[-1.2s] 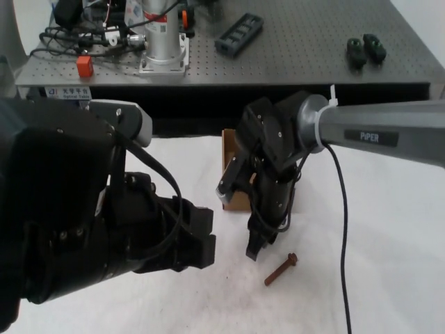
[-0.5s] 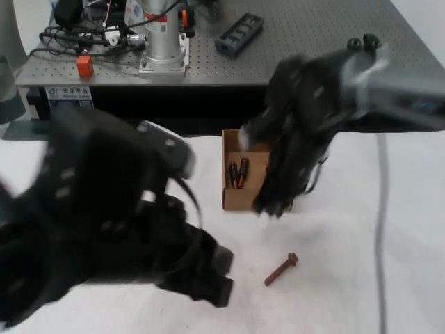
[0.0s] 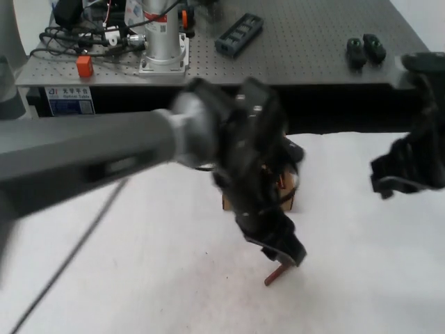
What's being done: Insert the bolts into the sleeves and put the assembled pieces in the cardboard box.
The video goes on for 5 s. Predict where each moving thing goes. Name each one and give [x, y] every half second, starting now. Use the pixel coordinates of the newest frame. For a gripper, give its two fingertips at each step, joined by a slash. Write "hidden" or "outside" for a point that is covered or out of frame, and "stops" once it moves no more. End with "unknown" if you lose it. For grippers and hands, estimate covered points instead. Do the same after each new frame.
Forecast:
rust-coloured bolt: [282, 269] [282, 269] [285, 248] [292, 157] [297, 86] [296, 96] [300, 107] [307, 119] [306, 134] [277, 158] [254, 178]
black sleeve: [385, 189] [396, 222] [392, 226] [347, 237] [309, 236] [299, 191] [300, 160] [307, 140] [308, 129] [278, 156] [254, 177]
left gripper: [286, 263]/[301, 260] [293, 281]/[311, 283] [302, 261]/[309, 263] [302, 158]/[306, 163] [302, 77]/[304, 84] [301, 89]/[304, 95] [287, 108]/[290, 115] [264, 132]/[267, 141] [231, 164]/[235, 178] [161, 229]/[169, 262] [104, 284]/[113, 330]
right gripper: [375, 186]/[376, 168] [385, 218]/[386, 198] [382, 221]/[383, 203] [339, 232]/[340, 219] [302, 232]/[303, 223] [291, 187]/[294, 178] [292, 158]/[294, 149] [299, 140]/[302, 130] [298, 130]/[301, 119] [268, 153]/[266, 139] [254, 185]/[249, 167]

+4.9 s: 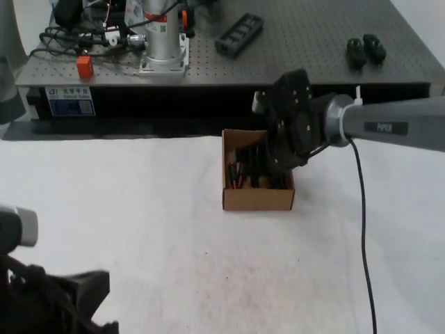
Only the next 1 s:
left gripper: [106, 280]/[115, 329] [95, 299]/[106, 331] [84, 318]/[96, 333]
right gripper: [243, 170]/[238, 154] [297, 244]/[291, 219] [351, 317]/[343, 283]

